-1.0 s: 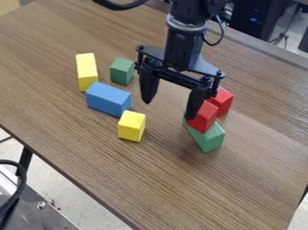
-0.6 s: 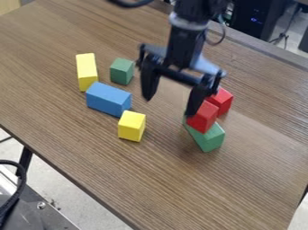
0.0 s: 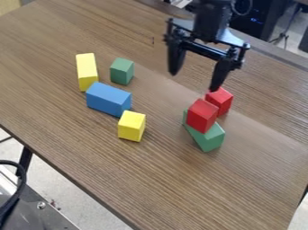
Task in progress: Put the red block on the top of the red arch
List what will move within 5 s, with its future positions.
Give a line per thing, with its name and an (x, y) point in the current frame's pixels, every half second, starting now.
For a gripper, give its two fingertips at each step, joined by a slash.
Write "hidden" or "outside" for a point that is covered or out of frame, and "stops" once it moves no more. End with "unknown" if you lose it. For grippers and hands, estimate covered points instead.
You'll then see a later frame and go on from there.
red cube: (219, 101) (219, 101) (220, 101) (221, 101) (226, 84) (219, 77) (203, 69) (206, 84) (209, 92) (211, 100) (216, 97)
red cube: (202, 116) (202, 116) (202, 116) (202, 116) (202, 116) (202, 116) (202, 116) (202, 117) (202, 121) (203, 125) (203, 126)
long green block: (204, 130) (204, 130) (204, 130) (204, 130) (204, 130) (204, 130) (204, 130) (204, 130) (204, 135) (205, 139) (205, 140)
black robot gripper: (173, 75)/(212, 91) (206, 80)/(239, 96) (207, 88)/(235, 103) (207, 97)/(232, 110) (211, 85)/(235, 96) (203, 78)/(229, 89) (185, 71)/(215, 83) (189, 85)/(218, 96) (192, 92)/(221, 104) (195, 99)/(223, 112) (199, 97)/(228, 110)

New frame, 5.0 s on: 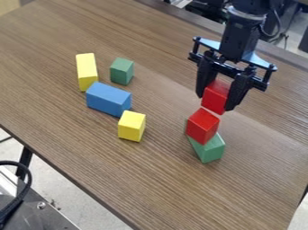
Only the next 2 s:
red cube: (216, 97) (207, 93) (200, 100) (203, 105) (205, 106)
black robot gripper: (199, 97)/(228, 110) (190, 94)/(218, 108) (183, 100)/(211, 115) (187, 103)/(216, 118) (189, 95)/(228, 112)

